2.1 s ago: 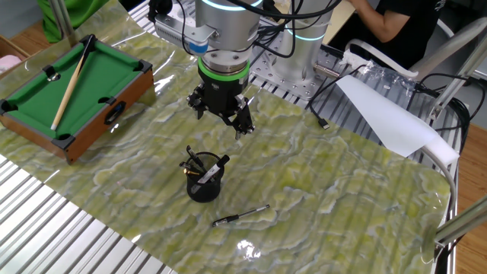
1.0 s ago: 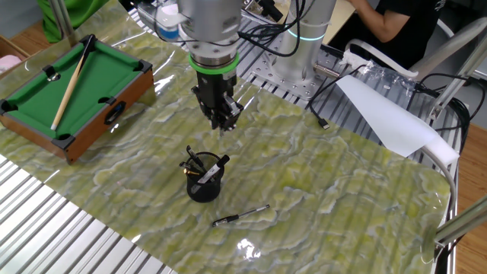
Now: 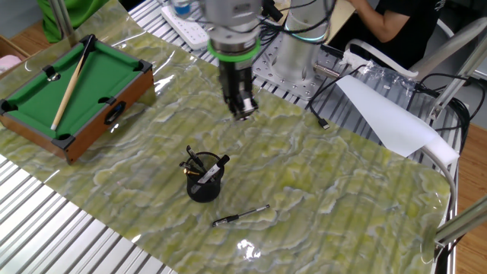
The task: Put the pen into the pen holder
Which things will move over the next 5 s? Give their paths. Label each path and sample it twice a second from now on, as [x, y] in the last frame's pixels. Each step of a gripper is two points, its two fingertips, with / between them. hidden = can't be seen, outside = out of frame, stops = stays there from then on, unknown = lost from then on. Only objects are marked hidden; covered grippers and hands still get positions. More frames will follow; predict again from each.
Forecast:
gripper: [243, 123]/[243, 123] [262, 123]/[262, 123] [269, 128]/[269, 128] [270, 139]/[270, 139] [270, 163]/[270, 163] [263, 174]/[263, 174] [262, 174]/[262, 174] [261, 175]/[261, 175] [261, 175]/[261, 175] [261, 175]/[261, 175] [256, 177]/[256, 177]

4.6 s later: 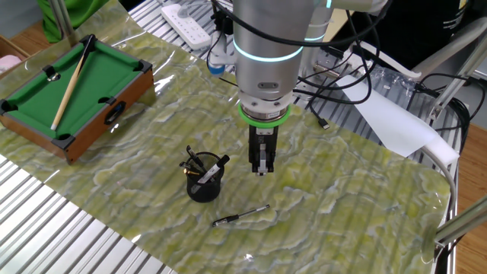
gripper: [261, 175]/[261, 175] [256, 177]/[256, 177] [259, 176]/[259, 176] [263, 172]/[263, 172] [263, 173]/[263, 173] [263, 173]/[263, 173] [263, 173]/[263, 173] [263, 173]/[263, 173] [265, 178]/[265, 178] [267, 196]/[267, 196] [266, 199]/[266, 199]

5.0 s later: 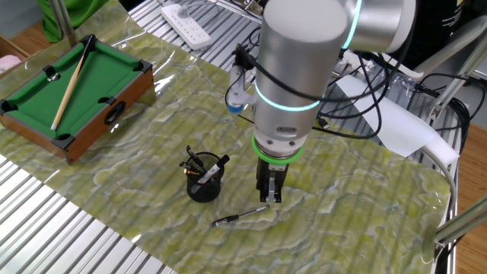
gripper: [265, 200]/[265, 200] [262, 204]/[262, 196] [262, 211]/[262, 203] [260, 210]/[259, 202] [260, 208]/[259, 201] [260, 211]/[259, 204] [260, 213]/[259, 206] [261, 214]/[260, 207] [261, 215]/[259, 208] [262, 212]/[261, 210] [264, 210]/[264, 207]

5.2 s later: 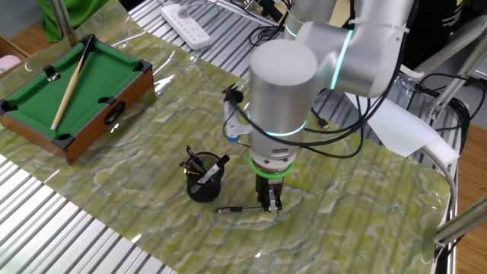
black gel pen with clear barrel: [246, 209] [250, 201] [253, 195] [252, 190] [248, 183] [245, 174] [242, 164] [240, 163] [238, 164] [234, 158] [230, 152]
gripper: [267, 209]/[267, 207] [270, 202]/[269, 200] [277, 196]/[276, 194] [275, 188]/[274, 185] [270, 184]/[269, 181] [266, 173]/[266, 171] [264, 163]/[264, 161] [262, 161]/[262, 158] [258, 162]/[258, 159] [252, 151]/[252, 148] [250, 146]/[250, 144]

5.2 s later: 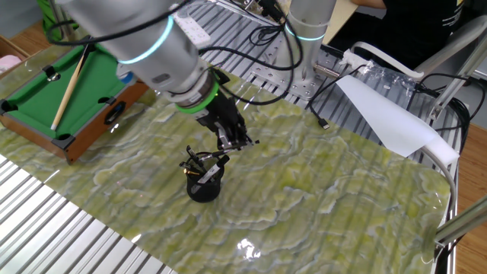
black gel pen with clear barrel: [228, 150] [228, 151] [228, 152] [228, 152] [228, 153] [228, 154] [227, 155] [227, 155] [227, 155] [240, 159] [255, 164]

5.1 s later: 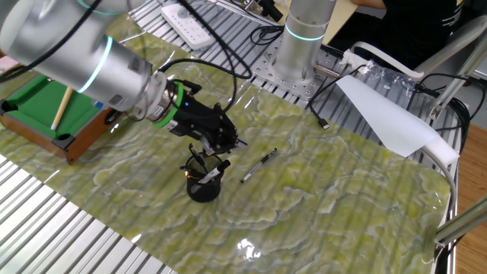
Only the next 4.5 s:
gripper: [247, 149]/[247, 145] [252, 143]/[252, 143] [250, 144]/[250, 144] [250, 143]/[250, 143] [250, 143]/[250, 143] [251, 143]/[251, 143] [251, 144]/[251, 144] [254, 145]/[254, 145] [258, 144]/[258, 144] [261, 143]/[261, 143]

